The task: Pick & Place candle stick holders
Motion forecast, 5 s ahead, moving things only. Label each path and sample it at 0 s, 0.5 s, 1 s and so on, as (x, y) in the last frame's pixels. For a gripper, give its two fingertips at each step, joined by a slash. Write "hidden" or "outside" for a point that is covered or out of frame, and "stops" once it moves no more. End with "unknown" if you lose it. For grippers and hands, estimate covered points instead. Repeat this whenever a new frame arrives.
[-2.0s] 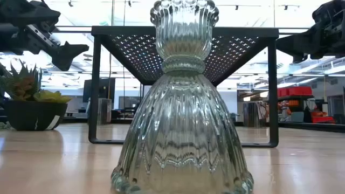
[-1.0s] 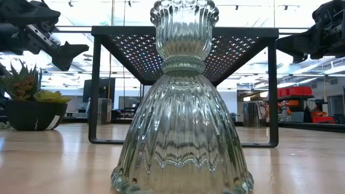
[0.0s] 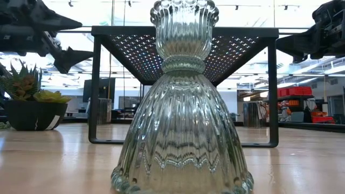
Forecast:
robot's left gripper: (93, 53)/(80, 26) (94, 55)/(88, 30) (94, 54)/(88, 31) (94, 54)/(88, 31) stops
robot's right gripper: (274, 34)/(271, 37) (277, 13)/(274, 19) outside outside outside outside outside outside outside outside outside

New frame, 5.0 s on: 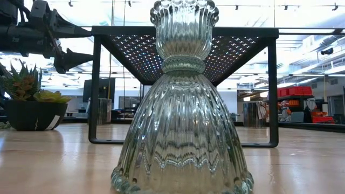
pink glass candlestick holder: hidden hidden hidden hidden hidden (340, 36) (265, 17) (233, 23) hidden hidden hidden
robot's right gripper: outside outside outside outside outside outside outside/(270, 1) (228, 12)/(232, 20) (202, 7)/(207, 15) (200, 1)/(204, 10) (204, 15)/(209, 22)

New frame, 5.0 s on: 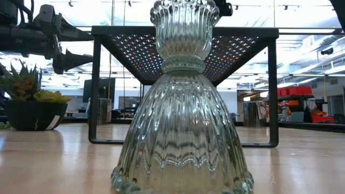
robot's right gripper: (204, 15)/(209, 22) (206, 36)/(211, 41) (204, 37)/(209, 43) (197, 35)/(202, 42) (197, 35)/(202, 42) (196, 36)/(203, 44) (196, 36)/(203, 44) (192, 30)/(199, 39) (204, 32)/(211, 36) (215, 47)/(225, 48) (255, 71)/(261, 69)

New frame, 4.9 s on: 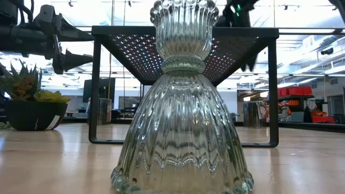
robot's right gripper: (248, 67)/(255, 65) (256, 79)/(260, 76) (250, 78)/(255, 75) (248, 79)/(258, 75) (257, 92)/(266, 89) (251, 93)/(261, 93) (250, 93)/(260, 93) (248, 93)/(259, 93) (248, 93)/(258, 93) (252, 98)/(262, 98) (251, 95)/(261, 95)

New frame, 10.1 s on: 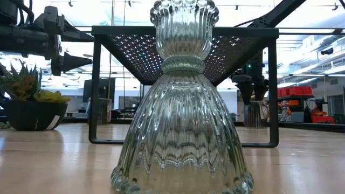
ribbed cylindrical glass candle holder: (256, 114) (256, 114) (256, 114) (255, 109) (249, 92) (238, 63) (223, 27) hidden hidden hidden hidden
robot's right gripper: (249, 99)/(260, 98) (250, 102)/(262, 103) (250, 103)/(261, 102) (249, 93)/(259, 94) (246, 78)/(255, 80) (232, 39)/(241, 45) (215, 8)/(223, 20) outside/(199, 7) outside/(184, 16) (167, 8)/(176, 27) (169, 18)/(178, 33)

